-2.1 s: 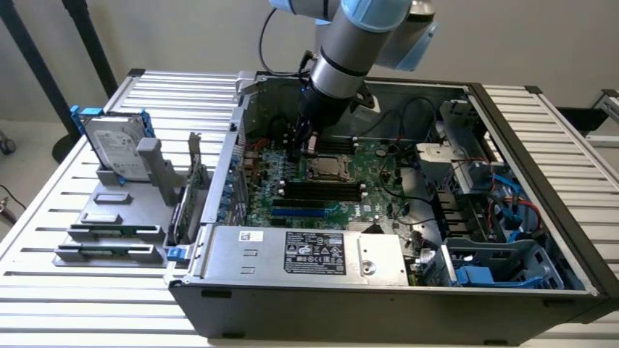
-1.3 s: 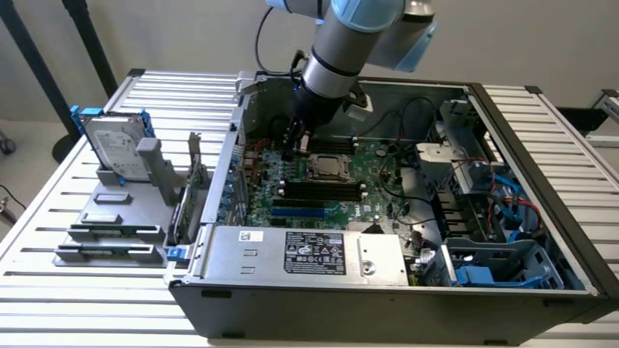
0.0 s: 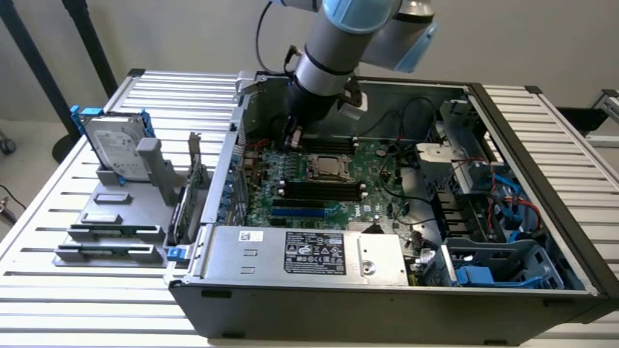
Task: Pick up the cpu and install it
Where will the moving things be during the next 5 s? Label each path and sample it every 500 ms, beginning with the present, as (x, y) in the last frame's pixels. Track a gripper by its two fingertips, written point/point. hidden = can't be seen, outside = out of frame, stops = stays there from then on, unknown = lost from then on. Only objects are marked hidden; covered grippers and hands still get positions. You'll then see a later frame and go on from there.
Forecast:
gripper: (284, 153)/(284, 152) (285, 150)/(285, 150) (285, 147)/(285, 147) (286, 143)/(286, 143) (287, 140)/(287, 140) (288, 137)/(288, 137) (289, 133)/(289, 132) (290, 131)/(291, 131) (292, 131)/(292, 131) (293, 130)/(294, 130) (296, 129)/(296, 129)

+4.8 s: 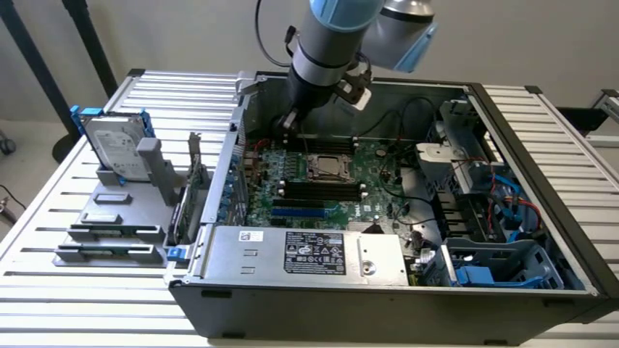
metal CPU socket lever: (305, 138) (306, 138) (312, 139) (319, 141) (320, 142) stops
gripper: (295, 129)/(295, 129) (299, 128)/(299, 128) (305, 129)/(305, 128) (311, 129)/(311, 129) (312, 131)/(312, 131) (312, 135)/(312, 135) (311, 139)/(311, 139) (310, 142)/(310, 142) (310, 146)/(310, 145) stops

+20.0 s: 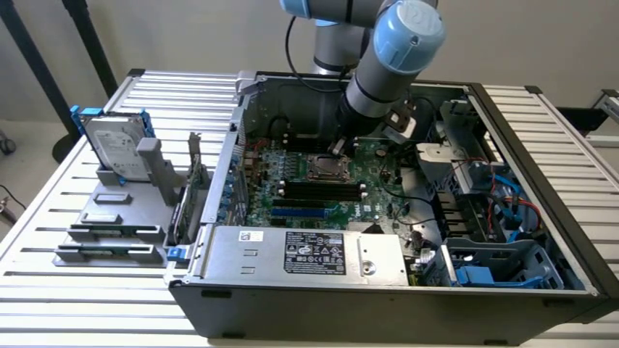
gripper: (335, 154)/(336, 154) (335, 153)/(335, 153) (333, 154)/(333, 154) (330, 155)/(330, 154) (329, 154)/(329, 154) (327, 155)/(327, 154) (324, 155)/(324, 155) (323, 157)/(323, 156) stops

